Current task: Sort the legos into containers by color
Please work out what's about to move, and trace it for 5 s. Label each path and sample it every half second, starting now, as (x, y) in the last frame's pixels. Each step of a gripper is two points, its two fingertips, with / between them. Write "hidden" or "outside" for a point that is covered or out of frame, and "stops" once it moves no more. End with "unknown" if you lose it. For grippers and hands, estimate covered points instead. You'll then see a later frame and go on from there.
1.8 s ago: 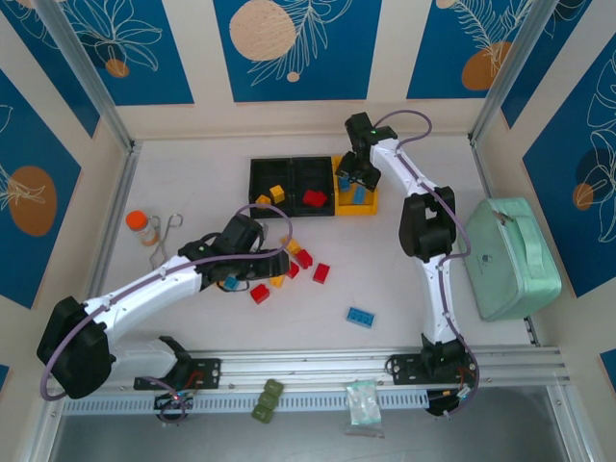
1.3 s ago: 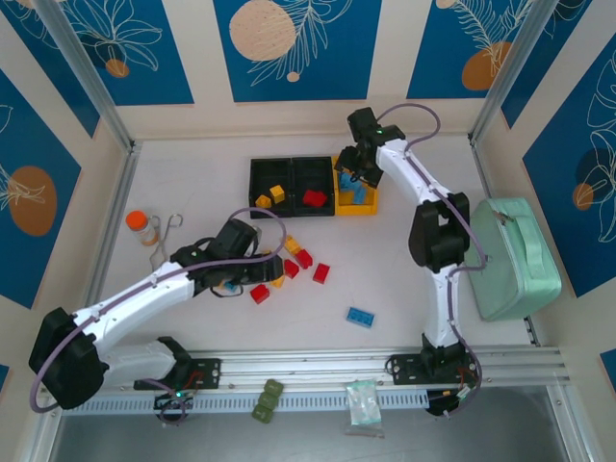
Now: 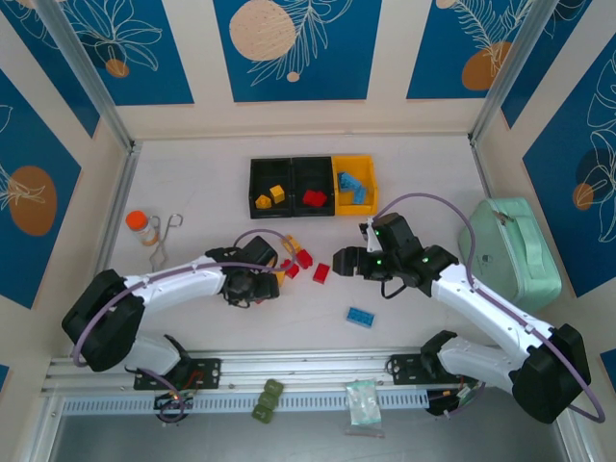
red lego brick: (260, 294) (257, 295) (249, 292) hidden (311, 202) hidden (303, 193) stops
long blue lego brick: (360, 317) (360, 317) (360, 317) (360, 317) (360, 317) (360, 317) (360, 317) (360, 317) (360, 317) (360, 317) (360, 293)
robot's left gripper: (245, 296)/(271, 292) (248, 292)/(265, 290) (242, 287)/(259, 285) (281, 238)/(297, 237) (304, 198)/(319, 198) (306, 184)/(321, 183) (303, 182)/(322, 181) (300, 195)/(321, 195) (270, 255)/(290, 255) (264, 280)/(284, 278) (266, 285)/(285, 283)
robot's right gripper: (336, 264)/(358, 266) (331, 269)/(353, 272) (328, 271)/(350, 273) (335, 266)/(357, 268) (351, 268)/(373, 272) (358, 265)/(380, 270) (359, 266)/(380, 272) (360, 270)/(382, 276) (362, 291)/(391, 298) (353, 305)/(386, 313) (351, 311)/(375, 317)

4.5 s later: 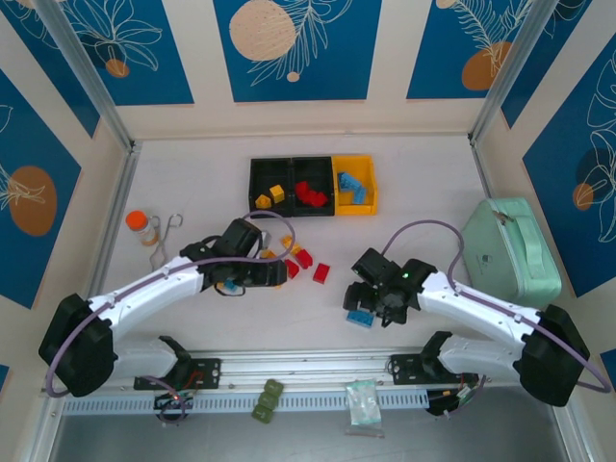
long blue lego brick: (360, 317) (360, 295) (359, 271) (360, 223) (356, 212) (353, 202) stops
robot's left gripper: (264, 278)/(284, 277) (265, 285)/(285, 283) (268, 285)/(287, 283) (270, 284)/(289, 281) (270, 285)/(289, 282) (269, 285)/(289, 282) (257, 283)/(279, 279) (226, 286)/(250, 280) (210, 286)/(234, 271) (210, 287)/(232, 265) (210, 288)/(229, 268)
robot's right gripper: (354, 305)/(387, 312) (350, 311)/(377, 317) (349, 292)/(369, 297) (353, 212)/(372, 218) (347, 185)/(365, 192) (344, 186)/(366, 194) (341, 183)/(365, 190) (335, 222)/(360, 226) (316, 268)/(339, 265) (309, 272)/(332, 270) (310, 273)/(332, 271)

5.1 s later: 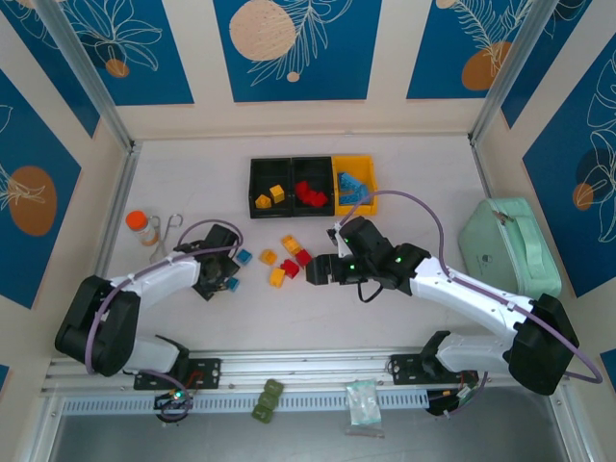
yellow lego brick: (221, 277) hidden hidden hidden (273, 198) stops
red lego brick: hidden (321, 273) (321, 273) (321, 273) hidden hidden (321, 273) (321, 273) (323, 271) (325, 262) (324, 215)
robot's left gripper: (210, 288)/(227, 271) (211, 273)/(224, 261) (236, 218)/(249, 208) (260, 196)/(274, 188) (267, 199)/(285, 190) (264, 203)/(286, 194) (256, 236)/(278, 231) (243, 270)/(265, 266) (246, 276)/(267, 272) (255, 278)/(276, 275) (264, 277)/(285, 272)
robot's right gripper: (310, 273)/(332, 271) (306, 274)/(329, 272) (304, 274)/(326, 272) (306, 275)/(329, 273) (310, 274)/(333, 273) (318, 271)/(341, 271) (321, 268)/(346, 270) (312, 272)/(337, 275) (317, 273)/(330, 274) (324, 265)/(333, 265) (321, 206)/(330, 207)

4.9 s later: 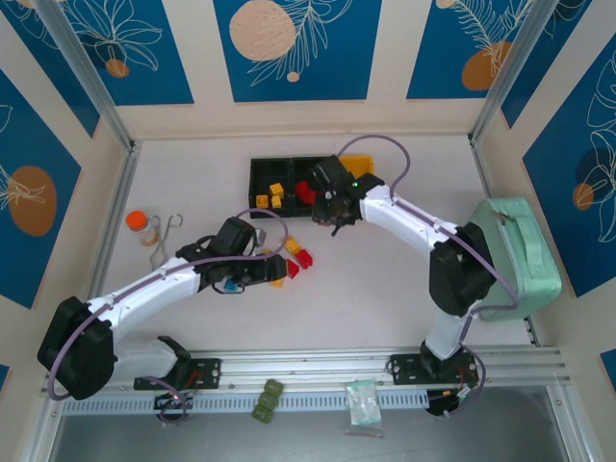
red lego brick: (325, 218) (320, 205) (314, 193) (313, 187) (315, 183) (317, 180) (317, 180) (317, 180) (317, 180) hidden hidden
robot's left gripper: (264, 277)/(284, 272) (265, 276)/(285, 272) (263, 278)/(284, 273) (259, 278)/(281, 273) (237, 284)/(260, 278) (221, 287)/(246, 282) (219, 284)/(240, 285) (226, 285)/(236, 286) (244, 265)/(253, 266) (297, 226)/(306, 226) (338, 199)/(346, 200)
robot's right gripper: (322, 217)/(331, 217) (314, 180)/(322, 181) (312, 181)/(321, 182) (308, 181)/(322, 182) (307, 190)/(324, 190) (318, 241)/(336, 239) (325, 263)/(342, 261) (324, 261)/(341, 260) (326, 266)/(342, 265) (361, 258)/(379, 261) (377, 263)/(394, 269)

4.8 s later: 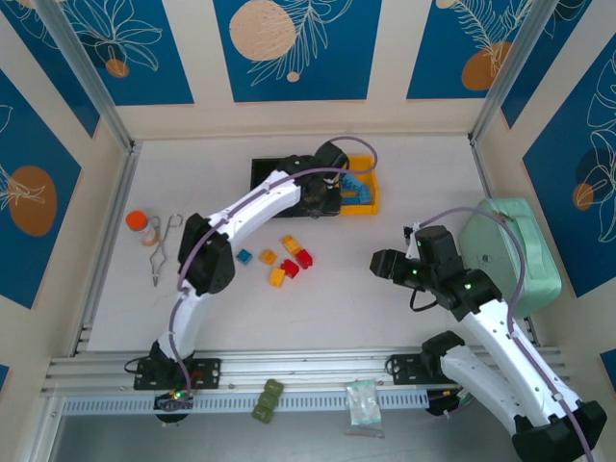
red lego brick: (303, 259) (303, 259) (303, 259) (303, 259) (303, 259) (303, 259) (303, 259) (307, 247) (313, 227) (317, 208) (311, 195)
robot's left gripper: (325, 209)/(333, 210) (341, 200)/(349, 201) (340, 193)/(355, 193) (330, 200)/(348, 202) (270, 255)/(291, 257) (242, 287)/(263, 284) (242, 293)/(262, 289) (244, 293)/(263, 289) (250, 289)/(269, 285) (258, 283)/(276, 278) (256, 282)/(275, 278)
robot's right gripper: (375, 261)/(392, 266) (378, 264)/(395, 271) (378, 264)/(395, 271) (371, 269)/(388, 275) (335, 272)/(356, 271) (306, 259)/(327, 255) (296, 255)/(316, 251) (304, 256)/(317, 254) (320, 247)/(329, 245) (315, 199)/(324, 198) (307, 192)/(315, 192)

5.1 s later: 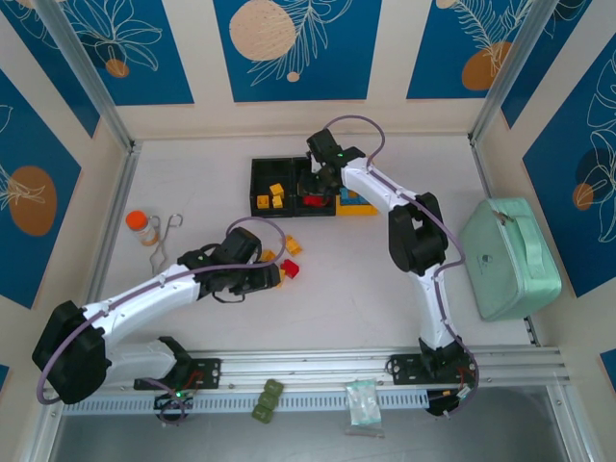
yellow lego brick: (269, 257) (269, 257) (269, 257) hidden hidden hidden hidden hidden hidden (267, 184) (267, 189)
robot's left gripper: (255, 283)/(274, 278) (255, 283)/(274, 278) (250, 281)/(270, 275) (251, 267)/(275, 257) (254, 267)/(277, 251) (260, 261)/(275, 249) (261, 259)/(271, 252) (248, 235)/(258, 229) (254, 194)/(264, 188) (260, 180)/(271, 175) (255, 185)/(272, 178)
robot's right gripper: (305, 193)/(314, 193) (303, 194)/(317, 194) (317, 210)/(334, 209) (331, 249)/(349, 247) (341, 268)/(359, 268) (342, 269)/(360, 269) (339, 270)/(356, 270) (325, 274)/(342, 273) stops

